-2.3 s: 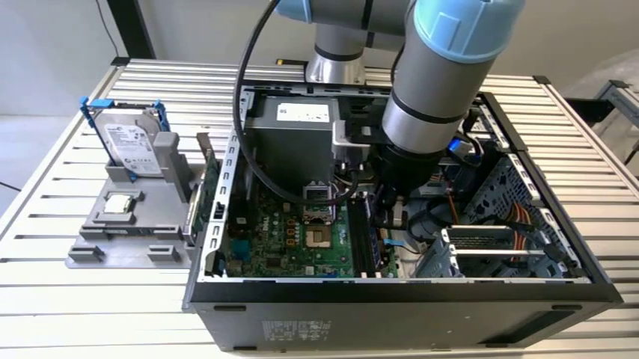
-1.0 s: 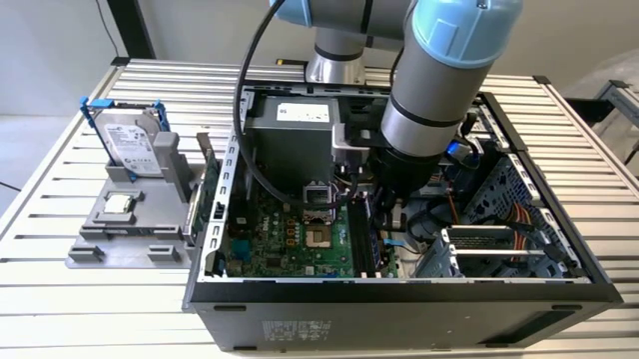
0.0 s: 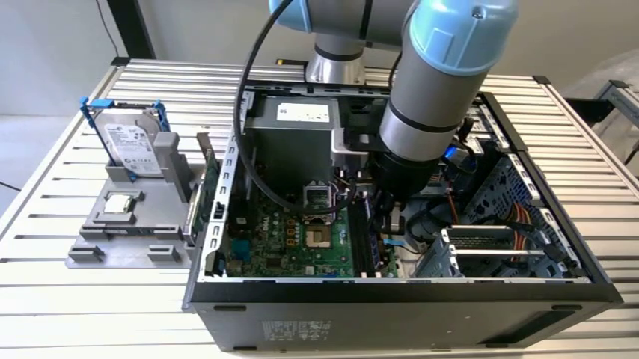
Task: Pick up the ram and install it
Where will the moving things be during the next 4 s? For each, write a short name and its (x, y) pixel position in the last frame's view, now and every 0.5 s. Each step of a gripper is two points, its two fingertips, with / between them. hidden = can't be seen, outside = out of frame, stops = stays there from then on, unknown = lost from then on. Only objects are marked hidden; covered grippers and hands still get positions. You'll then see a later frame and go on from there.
gripper: (374, 228)/(374, 228) (374, 229)/(374, 229) (373, 231)/(373, 231) (373, 230)/(373, 230) (375, 225)/(375, 225) (377, 217)/(377, 217) (379, 213)/(379, 213) stops

